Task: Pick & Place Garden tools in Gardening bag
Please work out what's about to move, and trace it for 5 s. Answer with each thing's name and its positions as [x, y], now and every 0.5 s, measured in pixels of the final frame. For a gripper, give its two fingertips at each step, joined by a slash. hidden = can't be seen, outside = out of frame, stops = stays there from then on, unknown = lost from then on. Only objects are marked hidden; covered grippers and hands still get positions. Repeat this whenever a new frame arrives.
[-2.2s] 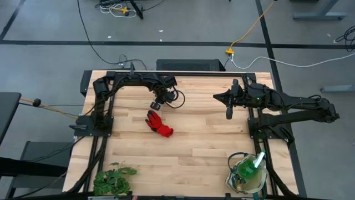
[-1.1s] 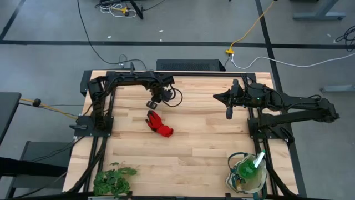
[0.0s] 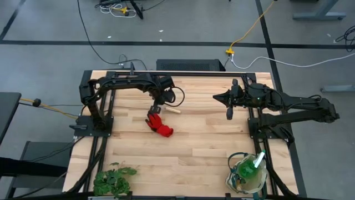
robot's left gripper: [164, 103]/[164, 104] [166, 102]/[165, 105] [170, 99]/[167, 108] [171, 102]/[169, 111] [172, 99]/[170, 108] [170, 103]/[167, 111] [170, 105]/[168, 113] [169, 105]/[167, 114] [169, 107]/[167, 112] stops

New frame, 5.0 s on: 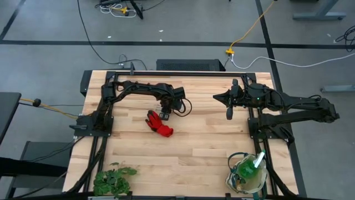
small hand rake with wooden handle: [169, 109] [169, 109] [167, 107] [164, 104] [164, 101] [171, 98] [177, 93] [183, 84] [189, 85] [193, 87] [196, 87]
robot's left gripper: [169, 109]/[169, 111] [169, 109]/[168, 111] [167, 108]/[167, 110] [166, 104]/[166, 107] [165, 102]/[164, 105] [170, 99]/[170, 102] [179, 92]/[179, 96] [186, 80]/[186, 83] [190, 82]/[190, 86] [197, 85]/[197, 88] [198, 85]/[198, 88]
robot's right gripper: [214, 97]/[214, 97] [214, 97]/[214, 97] [214, 97]/[214, 97] [213, 97]/[213, 97] [213, 97]/[213, 97] [213, 97]/[213, 97] [213, 96]/[213, 96] [213, 94]/[213, 94] [213, 90]/[213, 90] [211, 89]/[211, 87] [208, 89]/[210, 81]

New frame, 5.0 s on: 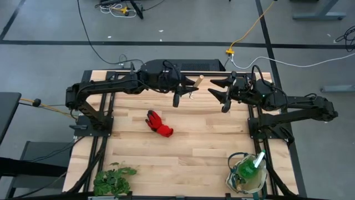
robot's right gripper: [208, 89]/[210, 81] [205, 88]/[208, 77] [203, 89]/[204, 78] [203, 85]/[204, 74] [203, 85]/[204, 73] [197, 87]/[198, 76] [192, 87]/[192, 75] [192, 86]/[193, 75] [192, 85]/[193, 76] stops

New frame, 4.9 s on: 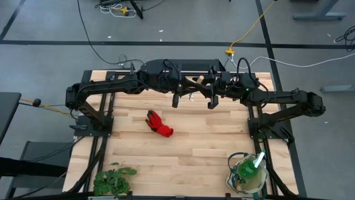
small hand rake with wooden handle: [196, 88] [196, 87] [196, 87] [196, 87] [196, 86] [197, 86] [202, 85] [208, 87] [210, 92] [212, 97] [213, 105]
robot's left gripper: [198, 86]/[198, 89] [198, 86]/[198, 89] [198, 85]/[198, 90] [198, 84]/[198, 89] [198, 83]/[198, 88] [197, 79]/[198, 89] [190, 77]/[191, 87] [184, 75]/[185, 83] [184, 76]/[184, 81] stops
robot's right gripper: [192, 83]/[193, 78] [192, 82]/[193, 79] [192, 82]/[193, 79] [192, 82]/[193, 79] [192, 82]/[193, 79] [192, 82]/[193, 79] [198, 81]/[198, 78] [206, 82]/[206, 79] [208, 86]/[208, 83] [209, 96]/[208, 93] [209, 104]/[208, 100]

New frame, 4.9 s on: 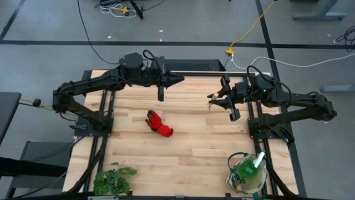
small hand rake with wooden handle: [212, 102] [216, 120] [225, 137] [235, 154] [245, 168] [252, 174] [253, 174] [256, 173] [260, 168] [252, 171] [249, 174]
robot's left gripper: [184, 78]/[184, 78] [184, 78]/[184, 78] [184, 78]/[184, 79] [184, 79]/[184, 79] [184, 80]/[184, 80] [184, 82]/[184, 82] [185, 87]/[185, 87] stops
robot's right gripper: [209, 101]/[208, 98] [215, 123]/[214, 120] [223, 140]/[221, 137] [230, 155]/[227, 152] [245, 173]/[241, 170] [252, 180]/[248, 178] [252, 181]/[248, 179] [257, 179]/[253, 176] [262, 170]/[259, 168] [253, 174]/[250, 172] [250, 179]/[247, 178]

